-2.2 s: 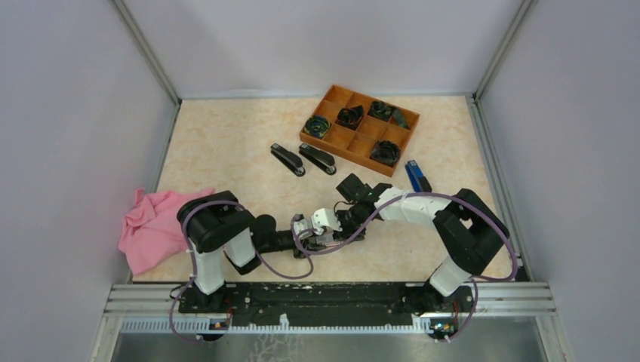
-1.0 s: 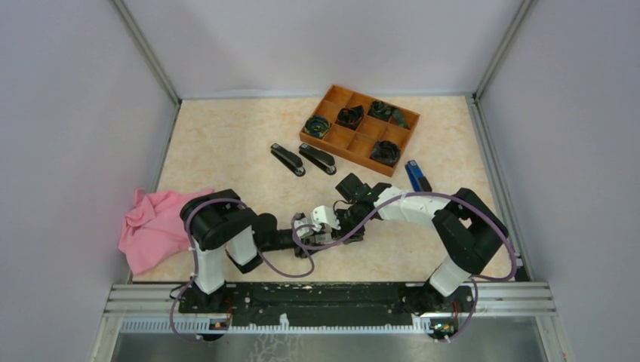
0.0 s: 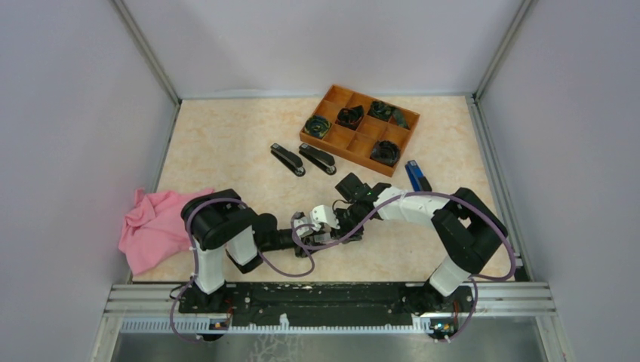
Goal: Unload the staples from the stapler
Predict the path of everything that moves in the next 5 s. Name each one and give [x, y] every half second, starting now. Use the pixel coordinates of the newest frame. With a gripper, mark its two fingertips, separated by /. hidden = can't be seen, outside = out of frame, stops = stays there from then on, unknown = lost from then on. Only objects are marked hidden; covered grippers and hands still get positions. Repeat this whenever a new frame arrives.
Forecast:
robot's left gripper: [324, 236]/[326, 248] [324, 235]/[327, 250] [313, 231]/[322, 253] [303, 206]/[318, 226] [301, 227]/[311, 233] [299, 247]/[310, 247] [302, 245]/[312, 244] [306, 244]/[315, 244] [309, 246]/[316, 246] [313, 246]/[318, 245] [306, 243]/[313, 244]
robot's right gripper: [343, 241]/[340, 231] [343, 242]/[340, 231] [345, 247]/[341, 226] [352, 233]/[349, 210] [355, 229]/[355, 204] [360, 230]/[361, 214] [359, 233]/[362, 224] [359, 233]/[360, 229] [357, 234]/[358, 232] [356, 235]/[357, 234] [356, 226]/[358, 220]

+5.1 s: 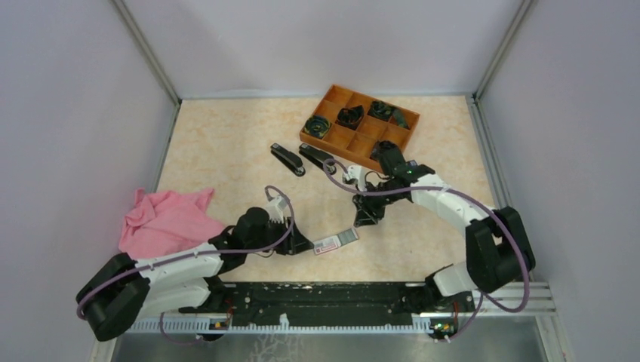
robot's left gripper: [306, 244]/[313, 245] [305, 225]/[315, 239] [304, 214]/[315, 236] [313, 227]/[323, 254] [314, 235]/[322, 259] [315, 236]/[322, 255] [317, 241]/[322, 256] stops
robot's right gripper: [355, 224]/[356, 217] [354, 234]/[348, 215] [357, 240]/[344, 210] [361, 246]/[350, 217] [356, 248]/[345, 220] [354, 249]/[344, 221] [350, 248]/[342, 225] [351, 246]/[344, 227] stops

